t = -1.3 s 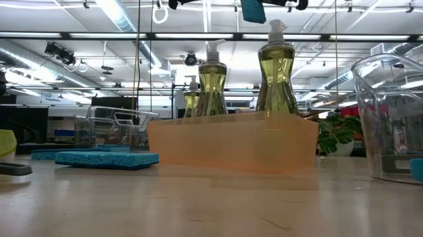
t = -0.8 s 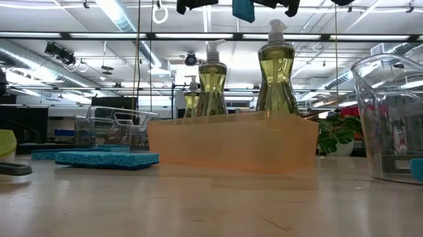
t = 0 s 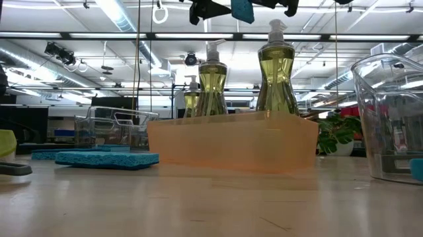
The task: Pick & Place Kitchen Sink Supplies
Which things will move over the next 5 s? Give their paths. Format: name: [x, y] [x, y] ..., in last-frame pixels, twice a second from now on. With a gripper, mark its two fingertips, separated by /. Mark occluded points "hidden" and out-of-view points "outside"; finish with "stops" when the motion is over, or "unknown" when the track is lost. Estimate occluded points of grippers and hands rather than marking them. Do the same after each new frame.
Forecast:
blue sponge: [242, 5] [241, 4] [240, 4] [236, 4] [217, 6] [184, 14] [153, 34] [132, 52] [126, 58] [117, 78] [107, 104]
robot's left gripper: [231, 10]/outside [235, 4]/outside [236, 2]/[237, 1] [235, 3]/[236, 3] [218, 5]/[219, 4] [179, 13]/[180, 13] [152, 35]/[152, 35] [126, 52]/[126, 52] [121, 57]/[122, 57] [114, 76]/[114, 76] [101, 104]/[102, 104]
robot's right gripper: [247, 0]/[247, 0] outside outside outside outside outside/[248, 4] [237, 2]/[247, 9] [236, 9]/[246, 16] [235, 15]/[245, 22] stops

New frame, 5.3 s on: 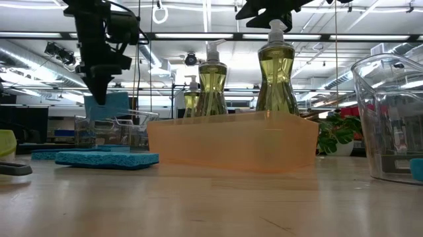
blue sponge: [106, 107] [115, 106] [122, 106] [123, 124] [124, 149] stops
robot's left gripper: [102, 104]/[103, 104] [113, 103]/[114, 103] [118, 102]/[119, 102] [117, 103]/[120, 102] [117, 103]/[123, 101] [156, 85]/[161, 76] [174, 68]/[175, 62] [182, 57]/[184, 52] [182, 45]/[186, 40] [189, 49]/[195, 44] [199, 51]/[204, 48]
robot's right gripper: [235, 18]/[245, 25] [235, 18]/[245, 25] [235, 18]/[245, 25] [235, 18]/[245, 25] [235, 18]/[245, 25] [231, 11]/[239, 21] outside/[236, 6] outside/[254, 11] stops

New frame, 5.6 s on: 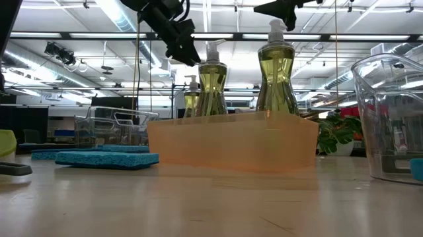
yellow soap pump bottle: [192, 117] [192, 117] [192, 117] [192, 117] [192, 117] [192, 117] [192, 117] [192, 114] [193, 101] [193, 78] [194, 53]
robot's left gripper: [195, 65]/[200, 61] [191, 68]/[195, 63] [178, 78]/[182, 73] [183, 87]/[189, 83] [188, 86]/[195, 82] [193, 87]/[200, 83] [195, 86]/[199, 84] [195, 86]/[198, 84] [195, 71]/[198, 69] [197, 45]/[199, 42] [200, 20]/[201, 16]
robot's right gripper: outside/[254, 10] outside/[253, 9] outside/[253, 9] outside/[253, 9] outside/[253, 8] outside/[254, 11] outside/[254, 10] outside/[254, 11] outside/[253, 9] outside outside

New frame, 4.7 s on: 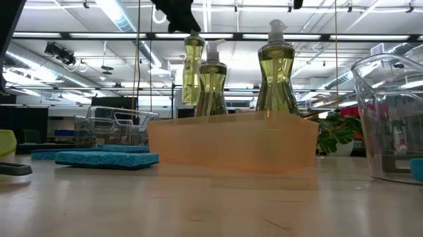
yellow soap pump bottle: [192, 67] [196, 41] [190, 21] [172, 8] [191, 1] [220, 0] [234, 3] [236, 9] [244, 22] [251, 37] [254, 53]
robot's left gripper: [199, 33]/[200, 30] [201, 6]/[201, 0] outside outside outside outside outside outside outside outside outside

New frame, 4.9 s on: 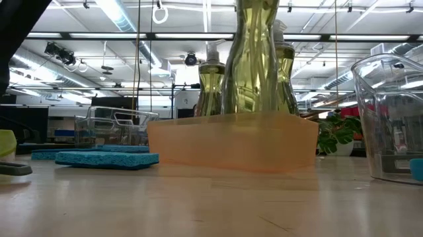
yellow soap pump bottle: [254, 50] [255, 63] [259, 79] [254, 88] stops
robot's left gripper: outside outside [273, 5]/outside [271, 20]/[256, 4] [265, 3]/outside outside outside [177, 18]/[171, 5] [187, 57]/[183, 52] [182, 94]/[176, 93] [188, 106]/[182, 108]

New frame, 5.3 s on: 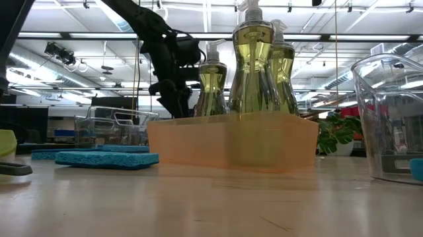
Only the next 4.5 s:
robot's left gripper: [188, 120]/[181, 121] [190, 132]/[182, 135] [190, 142]/[182, 145] [190, 149]/[181, 153] [188, 151]/[181, 153] [185, 154]/[181, 155] [185, 154]/[183, 155] [196, 143]/[194, 145] [207, 112]/[207, 113] [222, 67]/[223, 67]

